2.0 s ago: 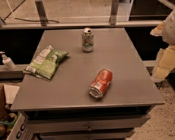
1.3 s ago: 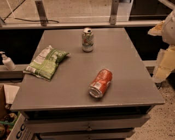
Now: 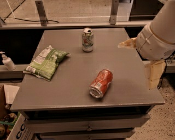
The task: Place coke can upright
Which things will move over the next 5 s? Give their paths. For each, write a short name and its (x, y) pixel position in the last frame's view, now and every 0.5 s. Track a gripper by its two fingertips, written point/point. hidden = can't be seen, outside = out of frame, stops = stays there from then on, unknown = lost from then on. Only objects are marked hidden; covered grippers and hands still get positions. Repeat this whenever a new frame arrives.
robot gripper: (118, 46)/(151, 89) (109, 50)/(146, 89) (106, 50)/(144, 88) (96, 56)/(137, 87) (90, 59)/(132, 83) (89, 59)/(130, 81) (90, 60)/(129, 82) (92, 62)/(130, 85) (92, 66)/(130, 89) (90, 72)/(126, 93) (91, 77)/(120, 94)

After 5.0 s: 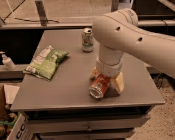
red coke can: (101, 84) (101, 84) (97, 80) (94, 76) (96, 77) (99, 76) (103, 73) (103, 69) (103, 65) (104, 61) (107, 54)
robot gripper: (91, 77)/(120, 94) (94, 78)/(113, 90) (89, 74)/(107, 85) (85, 71)/(104, 81) (87, 72)/(106, 80) (89, 72)/(109, 78) (91, 70)/(113, 73) (90, 68)/(112, 67) (89, 67)/(111, 61) (90, 63)/(110, 55) (92, 57)/(110, 49)

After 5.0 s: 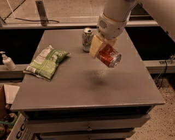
red coke can: (107, 54) (112, 58) (113, 62) (104, 63) (98, 62) (95, 59) (94, 57) (94, 57) (92, 60) (91, 62) (90, 63)
robot gripper: (92, 57)/(110, 49) (99, 61)/(109, 53) (100, 65)/(107, 56) (91, 65)/(97, 56) (85, 62)/(91, 54) (83, 59)/(88, 51) (84, 56)/(87, 48) (84, 57)/(88, 49) (83, 59)/(86, 51) (82, 61)/(86, 53) (81, 62)/(85, 54)

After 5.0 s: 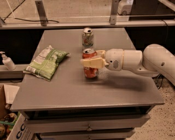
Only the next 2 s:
red coke can: (90, 63) (90, 64) (91, 65) (90, 65) (89, 67)
robot gripper: (81, 62)/(85, 54) (81, 63)/(86, 55) (81, 63)/(86, 56) (82, 69)/(89, 56) (86, 81)/(100, 58)

